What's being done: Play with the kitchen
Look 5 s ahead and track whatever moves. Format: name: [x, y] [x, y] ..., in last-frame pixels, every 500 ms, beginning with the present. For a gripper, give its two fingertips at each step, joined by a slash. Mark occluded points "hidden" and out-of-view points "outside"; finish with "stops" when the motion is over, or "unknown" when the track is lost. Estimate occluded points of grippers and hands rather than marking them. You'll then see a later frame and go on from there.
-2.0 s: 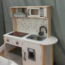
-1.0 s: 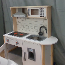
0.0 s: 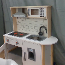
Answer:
white oven door with window: [0, 56] [0, 56] [0, 56] [0, 56] [0, 56] [0, 56] [0, 56] [0, 56] [0, 56] [1, 57] [4, 57]

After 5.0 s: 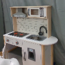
white oven door with window: [4, 57] [7, 57] [10, 57] [12, 56] [14, 56] stops
white robot gripper: [2, 57]/[2, 64] [7, 55]/[7, 62] [11, 54]/[11, 60] [14, 53]/[14, 59] [18, 50]/[18, 56] [16, 48]/[16, 55] [13, 47]/[14, 54] [11, 45]/[12, 51] [10, 42]/[11, 49] [10, 39]/[11, 46] [9, 35]/[10, 42]

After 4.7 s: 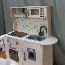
white robot gripper: [9, 38]/[11, 44] [9, 33]/[10, 41] [9, 30]/[10, 37] [9, 27]/[10, 35] [10, 25]/[11, 33] [10, 25]/[9, 32] [12, 25]/[10, 32] [16, 24]/[13, 31] [21, 24]/[18, 30] [24, 24]/[20, 29] [26, 25]/[22, 30]

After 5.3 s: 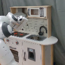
small steel pot: [35, 39] [35, 39] [35, 39] [35, 39] [35, 39] [35, 39] [35, 39] [36, 38] [36, 36] [34, 33] [29, 31]
white robot gripper: [28, 25]/[23, 30] [31, 28]/[25, 32] [33, 30]/[28, 34] [35, 32]/[29, 36] [36, 35]/[28, 38] [35, 36]/[29, 38] [35, 37]/[30, 38] [32, 37]/[31, 38] [32, 36]/[31, 36] [30, 33]/[29, 33] [25, 31]/[24, 32]

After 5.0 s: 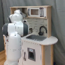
white robot gripper: [25, 31]/[24, 32] [21, 32]/[20, 32] [19, 32]/[18, 32] [18, 32]/[17, 32] [17, 32]/[16, 32] [16, 32]/[15, 32] [15, 32]/[14, 32] [14, 33]/[13, 33] [15, 33]/[12, 34] [16, 32]/[11, 34] [17, 32]/[11, 34]

